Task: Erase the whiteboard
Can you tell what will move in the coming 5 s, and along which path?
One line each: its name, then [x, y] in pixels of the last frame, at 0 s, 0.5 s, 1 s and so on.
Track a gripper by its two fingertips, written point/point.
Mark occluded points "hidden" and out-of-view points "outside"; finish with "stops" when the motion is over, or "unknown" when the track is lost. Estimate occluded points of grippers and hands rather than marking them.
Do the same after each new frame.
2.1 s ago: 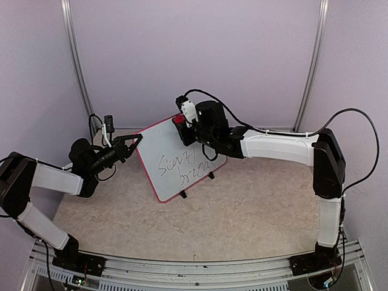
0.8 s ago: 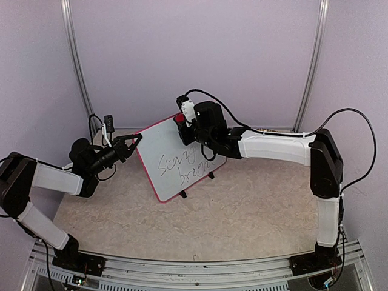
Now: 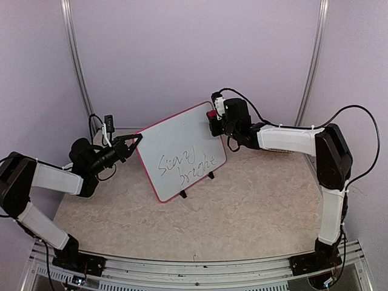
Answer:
red and black eraser: [212, 118] [216, 130] [218, 140] [212, 121] [212, 128] [214, 141] [210, 129] [206, 136] [202, 145] [197, 146] [195, 148]
robot's right gripper: [212, 119]/[216, 118] [215, 132]/[218, 131] [216, 143]/[219, 142] [209, 122]/[213, 121] [210, 128]/[213, 127] [212, 145]/[216, 144] [208, 135]/[212, 133] [204, 130]/[207, 129] [200, 148]/[203, 147] [197, 151]/[200, 149] [192, 143]/[196, 141]

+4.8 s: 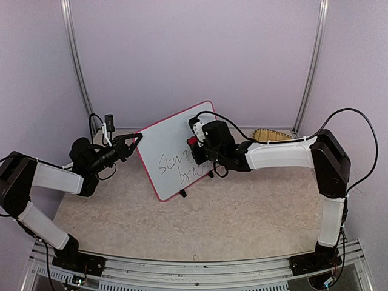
red and black eraser: [193, 144] [196, 153] [199, 160] [195, 149] [194, 148] [199, 163] [199, 164] [193, 151] [193, 153] [198, 167] [194, 160]
robot's right gripper: [192, 147]/[196, 145] [193, 147]/[197, 145] [199, 163]/[202, 162] [195, 153]/[198, 151] [191, 143]/[195, 141] [199, 165]/[202, 163] [200, 169]/[203, 167] [191, 150]/[194, 148] [191, 152]/[195, 150] [198, 170]/[201, 168] [194, 163]/[198, 161]

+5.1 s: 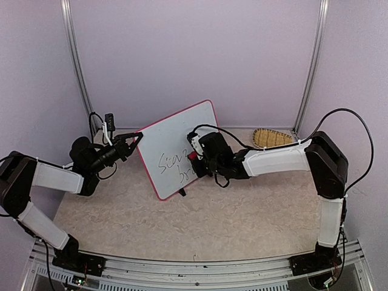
red and black eraser: [194, 159] [186, 138] [189, 150] [193, 161] [193, 163] [190, 157] [187, 151] [186, 152] [185, 153] [182, 151] [185, 162]
robot's right gripper: [193, 161]/[197, 159] [185, 141]/[189, 138] [187, 149]/[191, 147] [193, 163]/[196, 162] [196, 170]/[199, 168] [190, 161]/[194, 159] [186, 152]/[190, 150] [190, 165]/[193, 163] [190, 167]/[193, 165] [181, 152]/[185, 150] [183, 162]/[187, 159]

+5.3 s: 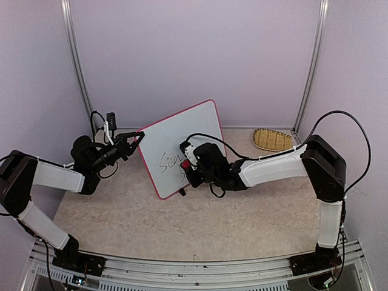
red and black eraser: [187, 168] [180, 153] [178, 148] [184, 163] [180, 159] [177, 154] [180, 161] [184, 169] [176, 155] [179, 162] [179, 165]
robot's right gripper: [187, 169]/[190, 167] [180, 155]/[184, 152] [178, 150]/[182, 148] [184, 165]/[187, 163] [184, 166]/[187, 163] [176, 151]/[180, 149] [182, 164]/[185, 161] [186, 171]/[189, 168] [177, 155]/[181, 153] [180, 163]/[183, 161] [183, 169]/[186, 167]

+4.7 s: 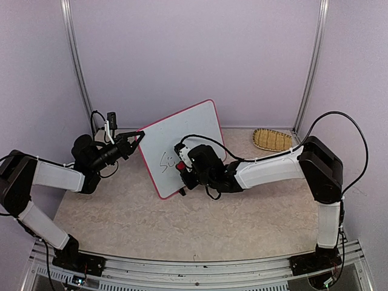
red and black eraser: [182, 170] [176, 160] [177, 163] [178, 165] [177, 164] [171, 152] [170, 150] [173, 163] [170, 160] [168, 157] [165, 153]
robot's right gripper: [183, 170]/[186, 168] [178, 161]/[181, 158] [173, 150]/[176, 147] [179, 166]/[182, 164] [179, 170]/[182, 168] [172, 151]/[175, 149] [170, 149]/[174, 147] [177, 165]/[180, 162] [181, 172]/[184, 170] [172, 162]/[176, 159] [168, 153]/[172, 150]

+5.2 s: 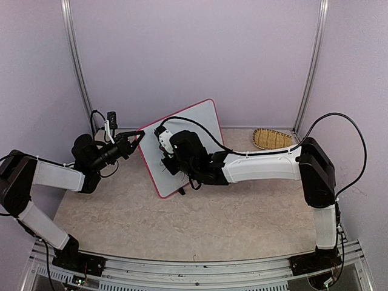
red and black eraser: [164, 152] [163, 138] [165, 143] [157, 154] [154, 157] [167, 145] [178, 135] [173, 144] [169, 160] [173, 172] [173, 172]
robot's right gripper: [167, 151]/[171, 148] [166, 138]/[170, 136] [167, 146]/[171, 143] [155, 158]/[159, 155] [154, 160]/[157, 157] [163, 150]/[167, 148] [181, 136]/[185, 134] [172, 148]/[176, 146] [171, 163]/[174, 160] [176, 173]/[179, 170] [175, 172]/[179, 170]

